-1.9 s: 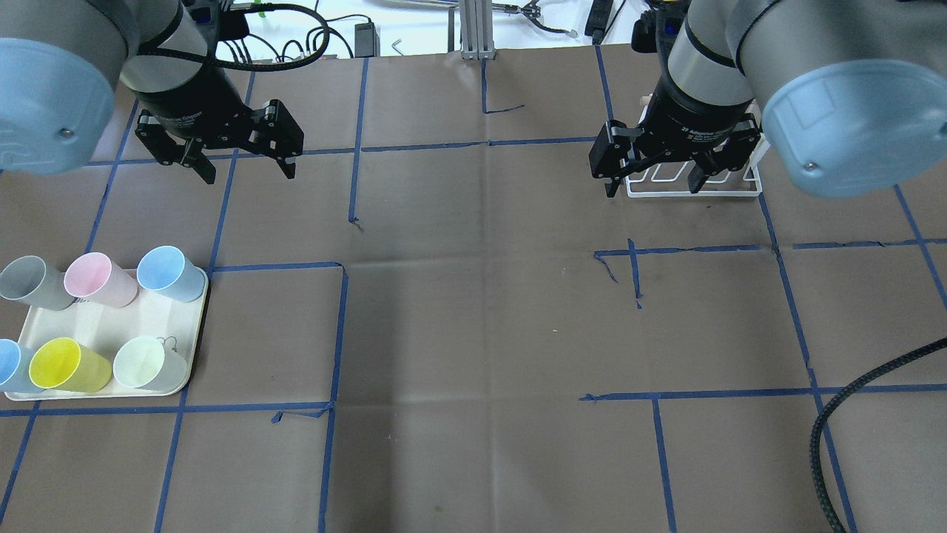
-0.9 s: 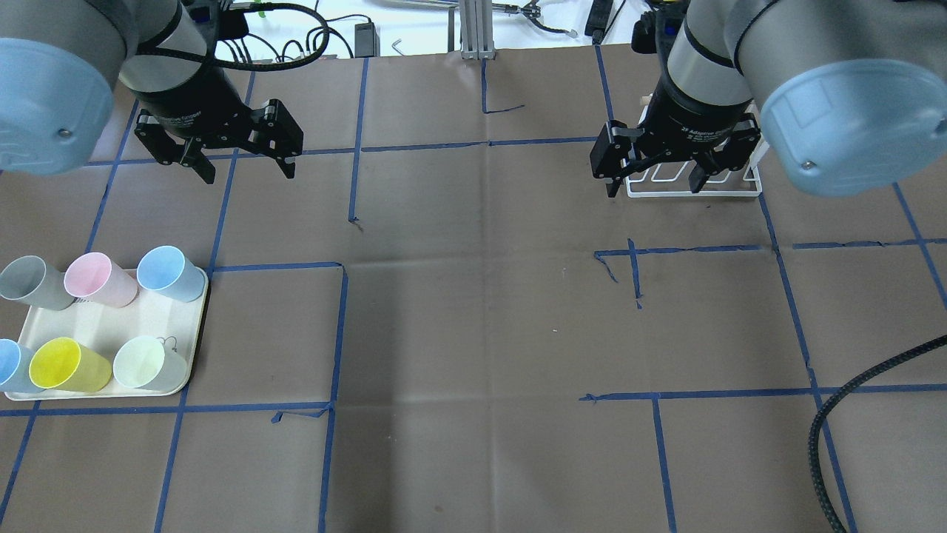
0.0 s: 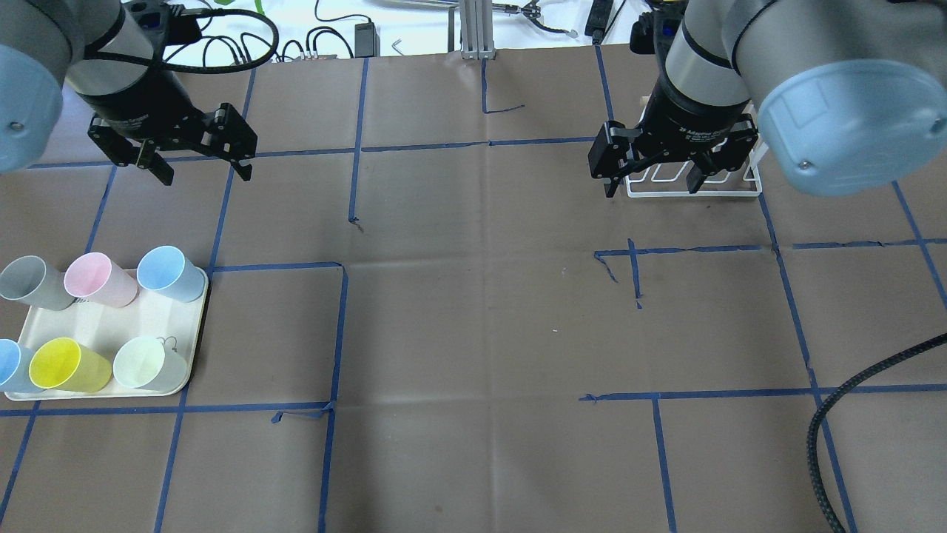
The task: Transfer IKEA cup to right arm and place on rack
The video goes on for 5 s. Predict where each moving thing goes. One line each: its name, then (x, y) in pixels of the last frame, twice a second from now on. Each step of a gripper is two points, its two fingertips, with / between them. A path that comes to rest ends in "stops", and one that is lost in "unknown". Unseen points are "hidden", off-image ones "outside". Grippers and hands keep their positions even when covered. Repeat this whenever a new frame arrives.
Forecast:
light blue cup: (172, 274) (172, 274) (172, 274) (172, 274) (172, 274) (172, 274) (163, 270) (135, 254) (121, 189) (202, 110) (297, 35)
robot's left gripper: (172, 180)/(244, 175) (104, 202)/(170, 202) (101, 221)/(162, 222) (143, 246)/(197, 247) (161, 265)/(213, 266) (162, 276)/(212, 276) (167, 277)/(183, 277) (150, 252)/(152, 252) (121, 184)/(123, 184) (200, 104)/(201, 104) (298, 29)/(299, 29)
robot's right gripper: (610, 192)/(685, 189) (610, 192)/(685, 189) (596, 179)/(667, 178) (536, 163)/(598, 169) (498, 122)/(550, 157) (498, 117)/(532, 169) (508, 103)/(528, 159) (509, 103)/(527, 157) (510, 104)/(527, 157) (522, 92)/(530, 152) (529, 89)/(535, 149)

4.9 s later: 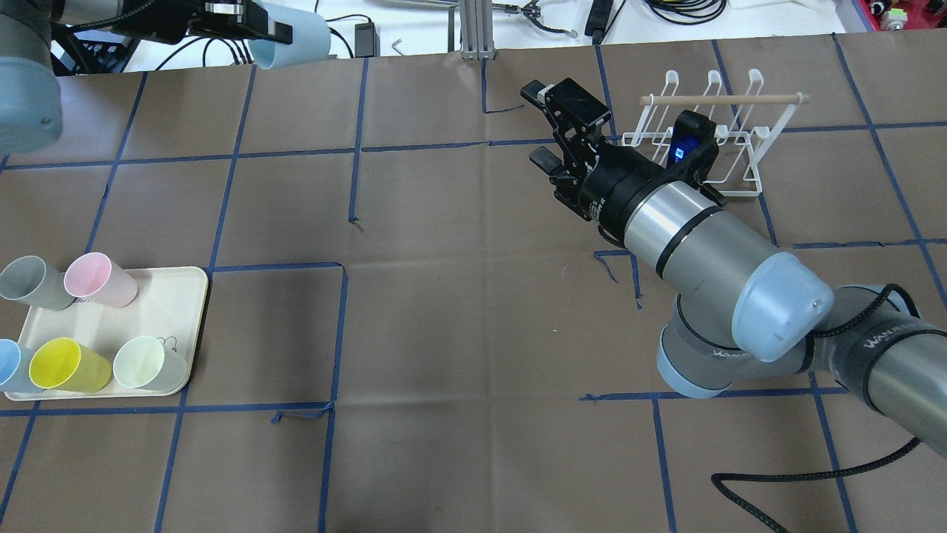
light blue cup: (290, 37) (351, 30) (400, 83) (438, 113) stops
robot's left gripper: (290, 35)/(291, 35) (346, 41)/(347, 41) (404, 111)/(404, 111) (436, 137)/(437, 138) stops
robot's right gripper: (528, 89)/(535, 149) (534, 90)/(540, 150) (536, 87)/(542, 148) (551, 83)/(555, 145) (535, 96)/(541, 157) (508, 114)/(511, 176) (475, 100)/(479, 164) (463, 79)/(468, 143) (457, 69)/(461, 133) (451, 69)/(456, 129) (446, 77)/(450, 121)

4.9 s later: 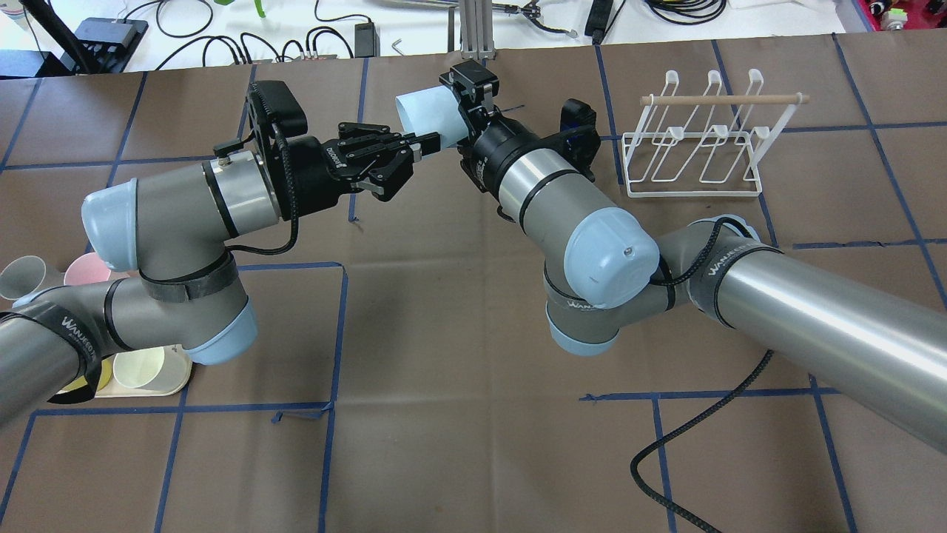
light blue cup: (441, 116) (441, 118) (446, 116) (495, 90) (565, 51) (625, 29) (669, 19) (686, 34) (680, 48) (669, 64) (664, 95)
robot's left gripper: (438, 138)/(439, 139) (424, 125)/(440, 137) (388, 115)/(424, 139) (328, 127)/(365, 142) (288, 96)/(331, 91) (279, 92)/(335, 76) (228, 145)/(297, 133) (188, 164)/(261, 163) (81, 237)/(152, 238) (76, 318)/(141, 319) (101, 334)/(162, 336)
robot's right gripper: (446, 76)/(450, 120) (446, 78)/(450, 121) (447, 77)/(451, 119) (501, 52)/(501, 94) (579, 3)/(585, 45) outside/(656, 11) outside outside/(716, 5) (671, 14)/(707, 19) (655, 30)/(690, 35) (646, 37)/(697, 44)

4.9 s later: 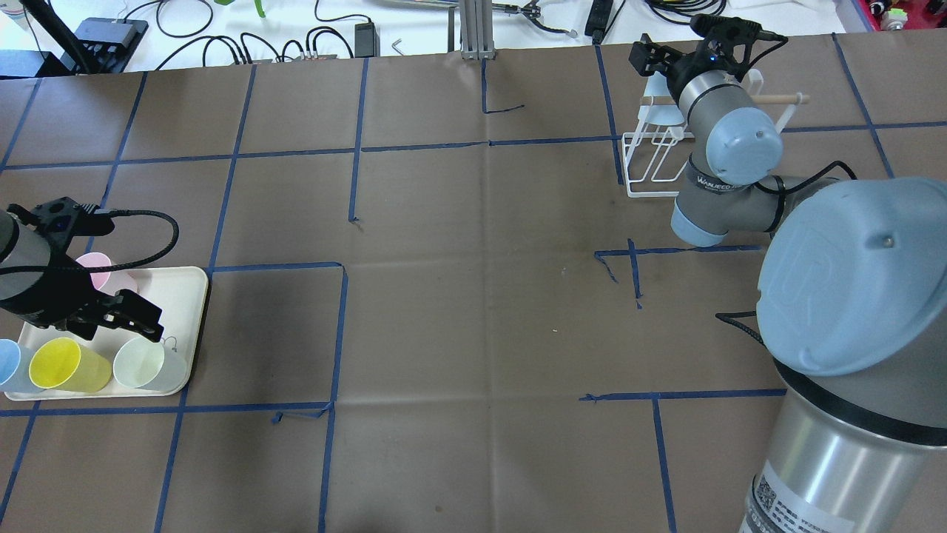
off-white cup: (149, 364) (149, 364) (149, 364) (137, 365) (114, 345) (75, 284) (105, 164) (199, 57) (293, 42) (371, 78) (423, 104)
robot's left gripper: (97, 333)/(159, 334) (126, 344)/(183, 345) (135, 366)/(189, 363) (143, 377)/(180, 376) (136, 353)/(138, 353) (95, 291)/(97, 291) (95, 168)/(97, 168) (204, 49)/(205, 49) (313, 43)/(314, 44) (398, 107)/(400, 108) (426, 127)/(427, 128)
robot's right gripper: (646, 38)/(697, 46) outside/(709, 8) outside outside/(639, 26) (553, 22)/(570, 80) (531, 49)/(537, 113) stops

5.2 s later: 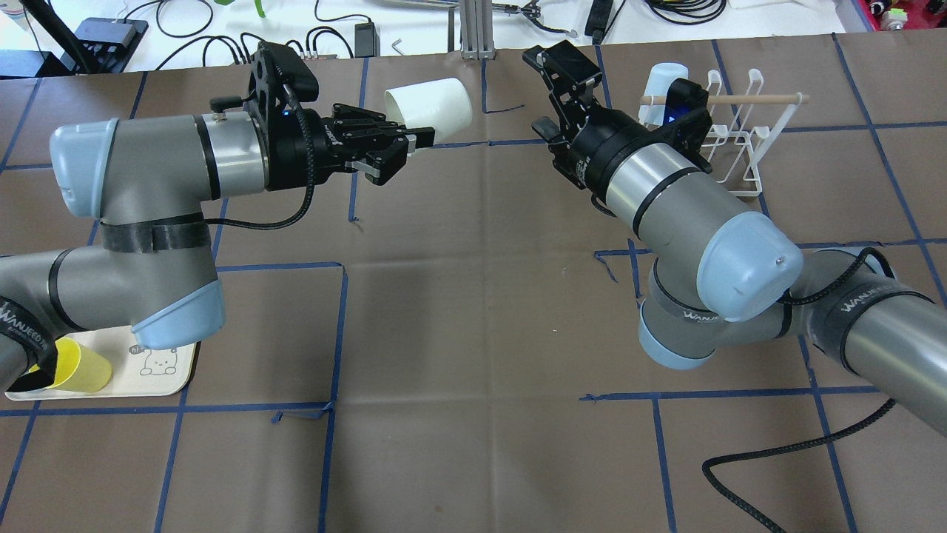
off-white cup: (429, 110) (432, 113) (432, 114) (432, 114) (432, 114) (432, 114) (431, 116) (442, 111) (469, 96) (540, 68) (636, 38)
robot's left gripper: (432, 134)/(433, 135) (435, 138)/(436, 140) (435, 139)/(436, 140) (435, 138)/(436, 139) (435, 138)/(436, 140) (435, 138)/(436, 139) (434, 136)/(436, 139) (421, 124)/(443, 145) (379, 110)/(419, 142) (317, 123)/(366, 146) (249, 109)/(306, 114)
robot's right gripper: (531, 55)/(538, 120) (516, 79)/(524, 144) (480, 87)/(485, 156) (464, 83)/(470, 152) (442, 76)/(450, 145) (436, 77)/(444, 143) (432, 85)/(439, 135) (432, 85)/(439, 135) (451, 74)/(457, 123) (544, 30)/(553, 77) outside/(664, 28)

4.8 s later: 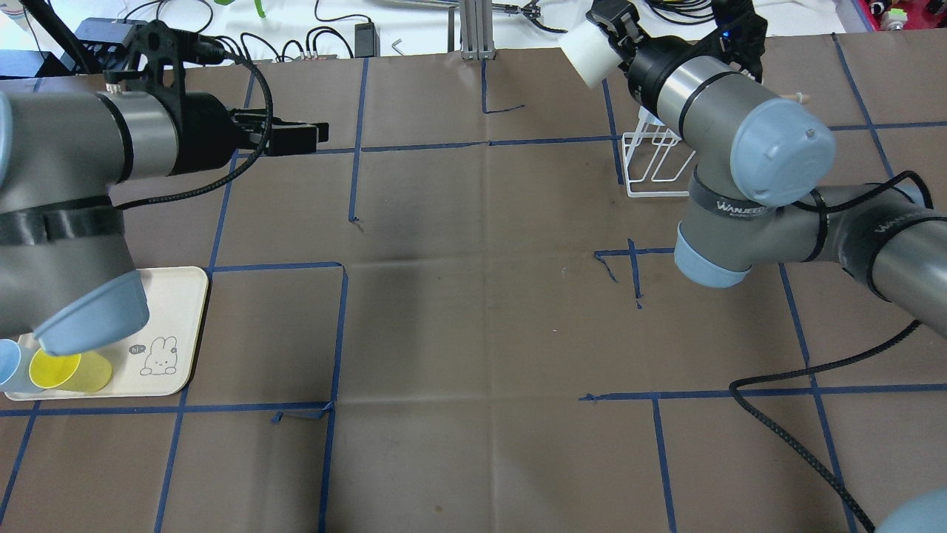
off-white cup: (598, 47) (690, 26) (753, 19) (774, 30) (765, 54) (753, 80) (744, 98) stops
robot's left gripper: (274, 118)/(328, 131) (225, 107)/(288, 110) (198, 124)/(269, 132) (204, 160)/(277, 158) (210, 174)/(282, 166) (213, 175)/(286, 166) stops
robot's right gripper: (595, 12)/(614, 52) outside/(728, 1) outside (762, 9)/(802, 14) (748, 38)/(787, 42) (742, 44)/(795, 51) (749, 26)/(802, 35) (741, 25)/(794, 39) (705, 57)/(760, 73) (671, 92)/(740, 102) (659, 138)/(738, 147)

